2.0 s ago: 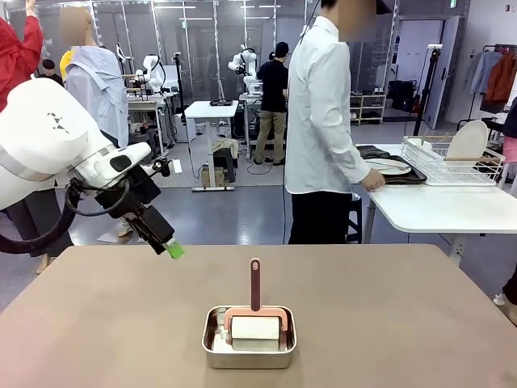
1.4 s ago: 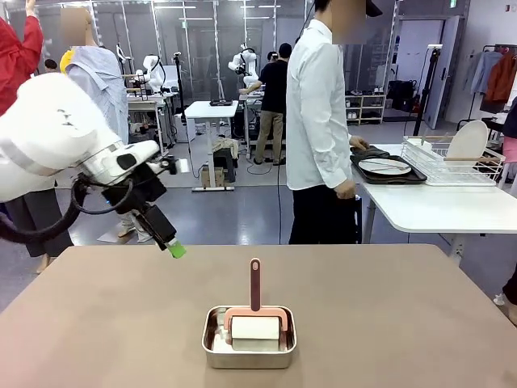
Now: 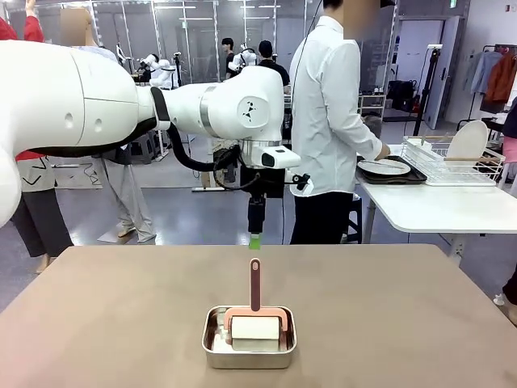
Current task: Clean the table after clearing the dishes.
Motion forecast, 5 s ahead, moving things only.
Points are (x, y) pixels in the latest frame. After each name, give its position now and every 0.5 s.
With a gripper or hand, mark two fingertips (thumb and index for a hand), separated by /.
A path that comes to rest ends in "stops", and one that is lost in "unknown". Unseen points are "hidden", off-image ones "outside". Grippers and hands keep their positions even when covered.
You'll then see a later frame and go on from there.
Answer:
pink lint roller: (255, 306) (255, 306) (255, 306) (255, 306) (255, 306) (256, 306) (254, 298) (225, 272) (172, 285) (170, 292) (175, 292)
dark gray dishcloth: (369, 130) (385, 124) (385, 117) (383, 115) (382, 115) (380, 113) hidden hidden hidden hidden hidden
metal utensil: (383, 152) (393, 123) (389, 110) (385, 108) (383, 111) (381, 110) (405, 111) (419, 118) (421, 140) stops
metal utensil: (381, 163) (381, 163) (381, 163) (381, 163) (381, 163) (381, 163) (381, 163) (381, 163) (381, 163) (381, 159) (381, 141)
hand on the right: (388, 149)/(386, 154) (389, 124)/(389, 129) (385, 119)/(386, 124) (384, 117)/(385, 122) (386, 115)/(387, 119) (377, 117)/(379, 121) (399, 115)/(402, 119) (418, 118)/(421, 121) (409, 140)/(413, 140) (374, 161)/(379, 160) (374, 142)/(379, 142)
hand on the left: (362, 122)/(368, 127) (379, 115)/(387, 121) (382, 113)/(390, 118) (381, 112)/(390, 118) (380, 110)/(390, 120) (378, 107)/(386, 115) outside outside outside outside outside
robot's left gripper: (256, 247)/(258, 233) (258, 260)/(259, 246) (257, 280)/(257, 267) (254, 288)/(254, 275) (256, 292)/(256, 285) (257, 291)/(256, 289) (255, 288)/(255, 285) (211, 244)/(206, 244) (158, 278)/(150, 281) (160, 277)/(152, 279) (160, 274)/(153, 277)

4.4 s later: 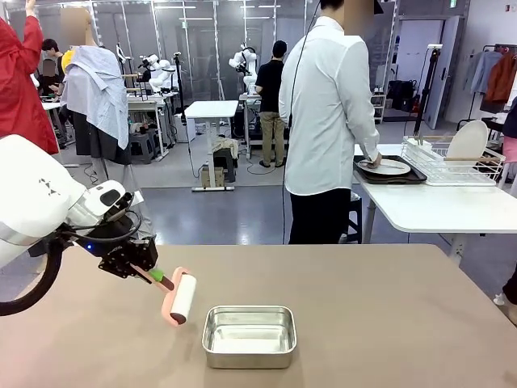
pink lint roller: (170, 292) (174, 292) (178, 292) (180, 294) (179, 299) (161, 299) (121, 297) (83, 294) (50, 291) (28, 273) (18, 251)
dark gray dishcloth: hidden hidden hidden (382, 129) (374, 136) (375, 130) hidden hidden (355, 132) (358, 131) (372, 130)
metal utensil: (381, 163) (381, 144) (381, 125) (381, 114) hidden hidden (400, 119) (410, 131) (417, 140) stops
hand on the right: (374, 165)/(379, 164) (374, 146)/(379, 146) (374, 127)/(379, 128) (374, 116)/(379, 117) outside outside (395, 122)/(399, 125) (409, 128)/(413, 129) (410, 126)/(414, 128) (397, 138)/(400, 142) (389, 161)/(390, 167)
hand on the left: outside outside outside (383, 112)/(387, 124) (378, 128)/(380, 134) outside outside outside outside outside outside
robot's left gripper: (159, 278)/(152, 280) (160, 275)/(153, 277) (171, 274)/(165, 277) (166, 280)/(161, 285) (166, 288)/(161, 292) (149, 287)/(144, 292) (105, 285)/(100, 289) (64, 279)/(57, 283) (35, 275)/(27, 278) (18, 260)/(10, 262) (8, 241)/outside

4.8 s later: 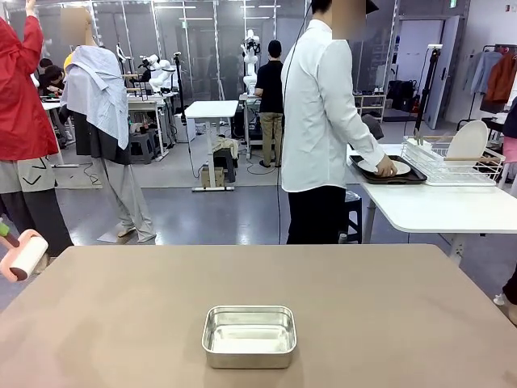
pink lint roller: (16, 249) (21, 255) (26, 260) (100, 221) (191, 255) (216, 271) (241, 287) (248, 300) (248, 305) stops
white plate: (385, 167) (380, 155) (375, 144) (387, 148) (398, 150) (428, 135) (458, 120) (465, 131) (465, 142) (462, 143) (458, 145)
dark gray dishcloth: (369, 128) (375, 133) (381, 139) (374, 134) (375, 137) hidden hidden hidden (359, 150) stops
hand on the right: (393, 167)/(394, 173) (383, 152)/(385, 158) (373, 137)/(375, 143) (376, 145)/(377, 151) (385, 148)/(385, 154) (415, 136)/(414, 144) (445, 124)/(443, 133) (466, 118)/(466, 128) (477, 120)/(475, 131) (475, 127)/(472, 137) (470, 133)/(468, 142)
robot's left gripper: (4, 234)/outside (14, 248)/(6, 250) (13, 245)/(5, 247) (100, 187)/(94, 185) (183, 236)/(184, 230) (228, 266)/(231, 259) (245, 276)/(246, 270) (251, 293)/(251, 287) (252, 294)/(249, 275) (254, 280)/(250, 259) (225, 216)/(212, 204)

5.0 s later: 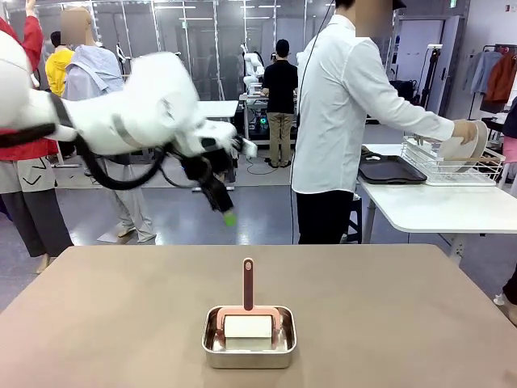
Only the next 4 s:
hand on the right: (470, 133)/(468, 142) (411, 171)/(405, 180) (349, 192)/(341, 200) (332, 197)/(324, 203) (309, 199)/(302, 206) (271, 205)/(266, 212) (243, 213)/(238, 220) (220, 221)/(216, 229) (207, 226)/(203, 235)
hand on the left: outside outside outside outside outside (323, 192)/(326, 197) (318, 202)/(320, 208) (309, 220)/(311, 227) (304, 230)/(306, 238)
robot's left gripper: (225, 216)/(212, 204) (131, 166)/(114, 180) (59, 163)/(46, 185) (70, 157)/(56, 180) (55, 134)/(41, 166) outside outside outside outside

